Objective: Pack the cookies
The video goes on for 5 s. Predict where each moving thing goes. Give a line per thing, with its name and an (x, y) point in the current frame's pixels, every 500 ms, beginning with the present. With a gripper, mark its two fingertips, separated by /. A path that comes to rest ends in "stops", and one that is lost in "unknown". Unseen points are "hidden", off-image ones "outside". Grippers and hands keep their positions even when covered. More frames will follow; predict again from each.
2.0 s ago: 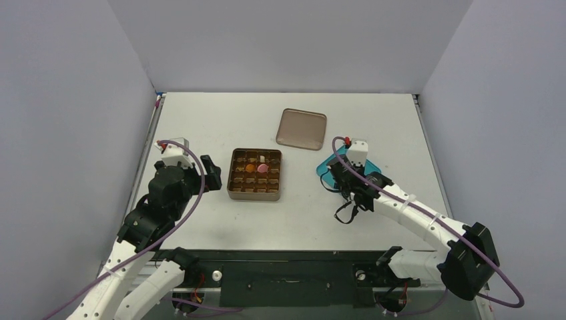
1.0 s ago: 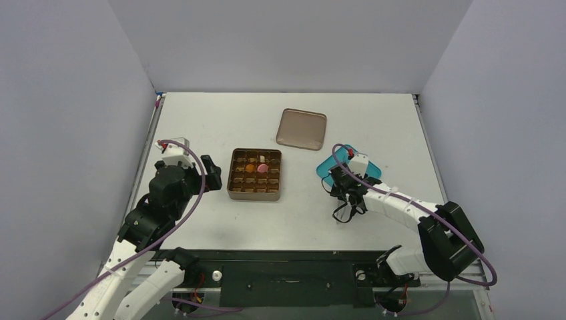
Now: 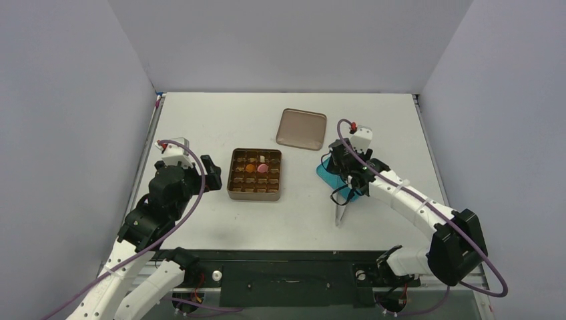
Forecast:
gold tin lid: (302, 129) (302, 129) (302, 129) (302, 129) (302, 129) (299, 128) (300, 132) (306, 128) (310, 131) (302, 143) (284, 164)
robot's left gripper: (191, 171)/(219, 168) (192, 171)/(220, 168) (195, 171)/(222, 169) (197, 172)/(224, 170) (199, 172)/(225, 170) (199, 172)/(226, 171) (199, 172)/(226, 171) (199, 172)/(226, 171) (205, 173)/(231, 172) (228, 175)/(251, 174) (248, 178)/(264, 175)
robot's right gripper: (336, 162)/(350, 167) (328, 136)/(338, 139) (324, 136)/(332, 139) (320, 136)/(327, 138) (318, 136)/(322, 137) (320, 137)/(320, 137) (320, 139)/(320, 139) (327, 133)/(327, 133) (337, 138)/(337, 138) (330, 150)/(330, 150) (314, 171)/(314, 171)

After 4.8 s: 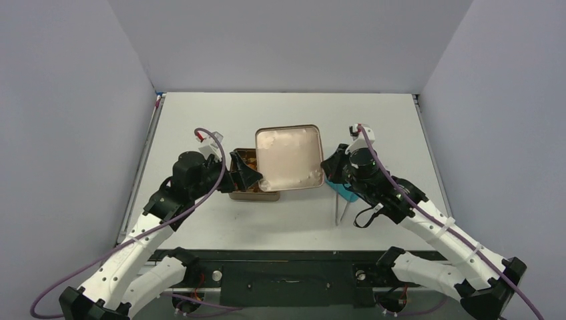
gold tin lid: (289, 157) (275, 178) (280, 177) (279, 179) (266, 175) (255, 164) (262, 164) (268, 164) (266, 165) (269, 164) (274, 159)
robot's left gripper: (243, 177)/(261, 175) (257, 183)/(268, 179) (263, 183)/(266, 182) (264, 186)/(265, 186) (249, 177)/(250, 177) (237, 172)/(238, 173) (245, 172)/(246, 173) (250, 172)/(251, 173) (256, 173)/(257, 174) (262, 176)/(263, 177) (254, 173)/(274, 190)
robot's right gripper: (321, 164)/(321, 164) (307, 179)/(307, 179) (313, 181)/(313, 181) (315, 184)/(315, 184) (319, 173)/(330, 173) (321, 149)/(338, 150) (301, 140)/(320, 143) (288, 138)/(305, 145) (278, 142)/(294, 149) (280, 144)/(283, 146) (279, 146)/(280, 146)

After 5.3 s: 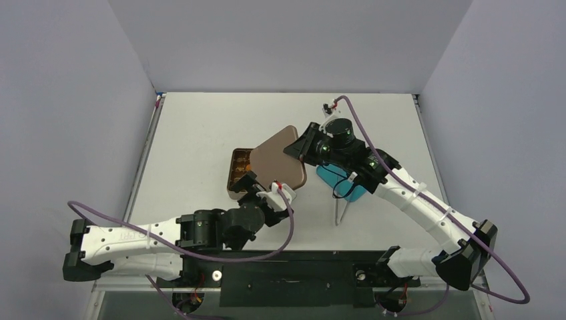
gold tin lid: (278, 161) (285, 164) (290, 167) (298, 173) (306, 181) (311, 185) (312, 188) (308, 186) (295, 184) (279, 181) (270, 178)
gold cookie tin: (255, 174) (255, 174) (255, 174) (255, 174) (257, 174) (267, 175) (272, 184) (276, 193) stops
robot's left gripper: (255, 174)/(278, 196) (231, 158)/(258, 171) (198, 165)/(222, 159) (217, 175)/(235, 167) (232, 177)/(239, 174) (246, 185)/(251, 184) (250, 193)/(253, 193) (244, 197)/(259, 197) (234, 186)/(253, 185) (223, 193)/(243, 187) (228, 192)/(246, 186)
robot's right gripper: (285, 150)/(286, 150) (291, 149)/(292, 150) (298, 152)/(299, 152) (309, 159)/(309, 159) (315, 169)/(316, 169) (319, 173)/(320, 173) (322, 176)/(323, 176) (317, 174)/(318, 174) (304, 173)/(304, 173) (288, 167)/(288, 167) (278, 165)/(279, 166)

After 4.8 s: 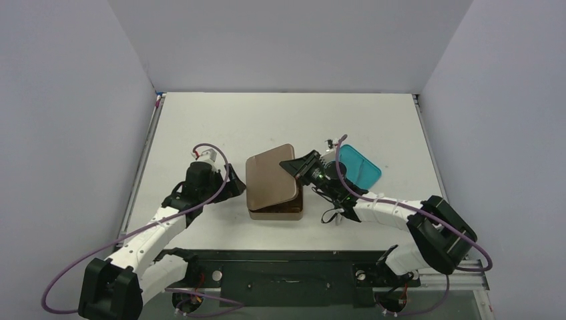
gold tin lid: (272, 178) (268, 178) (270, 182) (272, 184) (274, 185) stops
robot's left gripper: (226, 192)/(245, 186) (229, 193)/(248, 186) (236, 194)/(253, 188) (243, 192)/(255, 188) (249, 193)/(255, 190) stops
robot's right gripper: (280, 163)/(281, 164) (276, 165)/(276, 166) (279, 169)/(280, 170) (282, 171)/(283, 171) (284, 172)/(285, 173) (286, 172)/(288, 175) (291, 175)/(294, 179) (303, 181)/(308, 185) (304, 181)/(308, 185) (302, 182)/(306, 186) (296, 183)/(301, 187)

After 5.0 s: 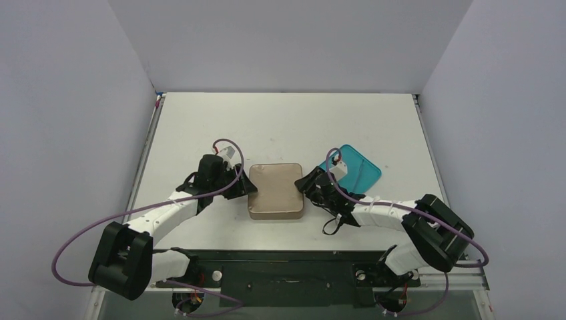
robot's left gripper: (250, 192)/(257, 190) (246, 193)/(254, 191) (246, 196)/(254, 194) (235, 196)/(251, 192) (231, 182)/(252, 177) (236, 178)/(257, 174) (254, 158)/(254, 158) (255, 168)/(255, 168) (255, 169)/(255, 169) (256, 183)/(256, 183) (258, 196)/(258, 196)
robot's right gripper: (296, 183)/(301, 187) (293, 183)/(296, 186) (297, 175)/(303, 177) (298, 161)/(298, 161) (292, 171)/(292, 171) (290, 170)/(290, 170) (291, 172)/(291, 172) (290, 173)/(290, 173) (292, 176)/(292, 176) (282, 186)/(282, 186) (279, 200)/(279, 200)

